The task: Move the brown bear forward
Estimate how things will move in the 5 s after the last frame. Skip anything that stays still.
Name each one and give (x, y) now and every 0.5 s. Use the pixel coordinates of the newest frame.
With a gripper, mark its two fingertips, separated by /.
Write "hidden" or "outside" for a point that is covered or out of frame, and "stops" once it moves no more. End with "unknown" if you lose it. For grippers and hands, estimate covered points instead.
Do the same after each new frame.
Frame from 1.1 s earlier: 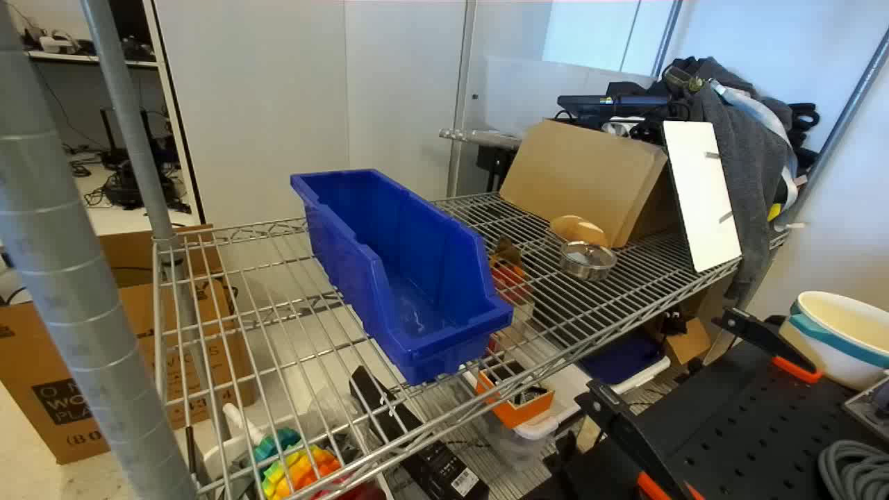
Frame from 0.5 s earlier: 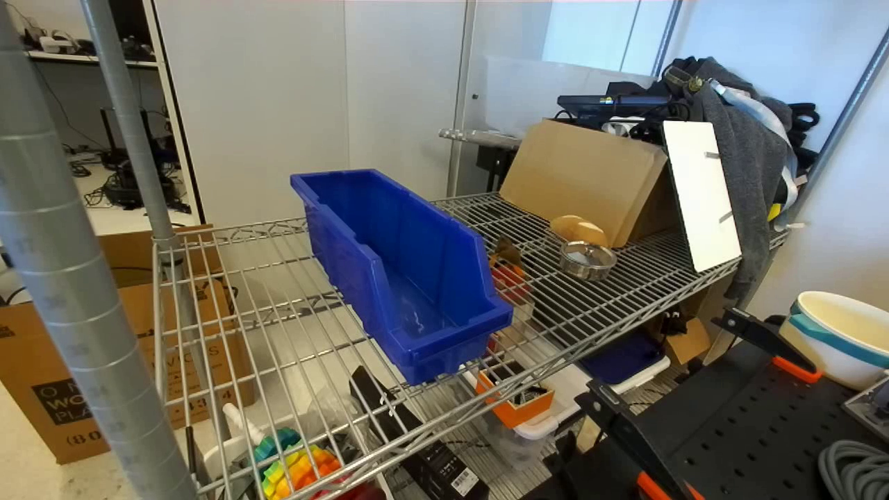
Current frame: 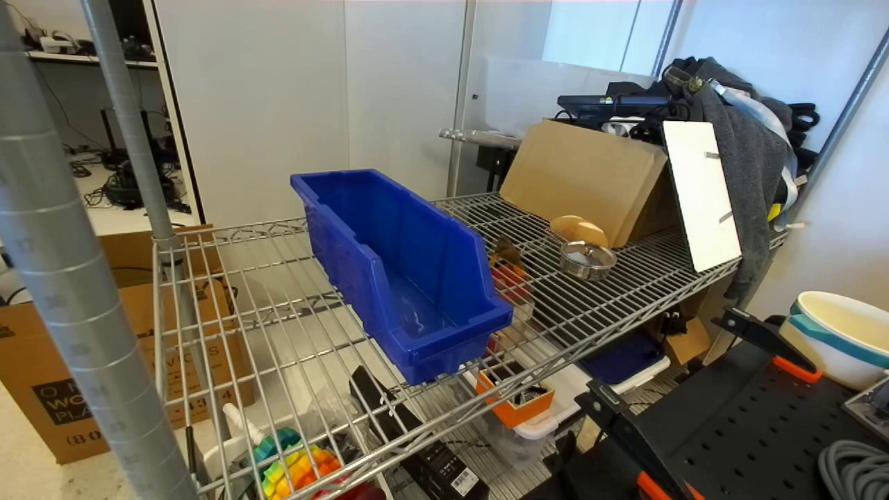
brown toy bear: (506, 251) (506, 251) (506, 251) (506, 251) (506, 251) (505, 249) (507, 248) (524, 266) (541, 286) (553, 311) (554, 312)
gripper: outside (666, 74)/(619, 62) (581, 159)/(538, 157) (539, 207)/(499, 208) (513, 234)/(481, 237) (502, 240)/(493, 241) (491, 231)/(491, 231) (484, 210)/(483, 210) (522, 279)/(521, 279) (528, 305)/(513, 311) (544, 278)/(506, 293)

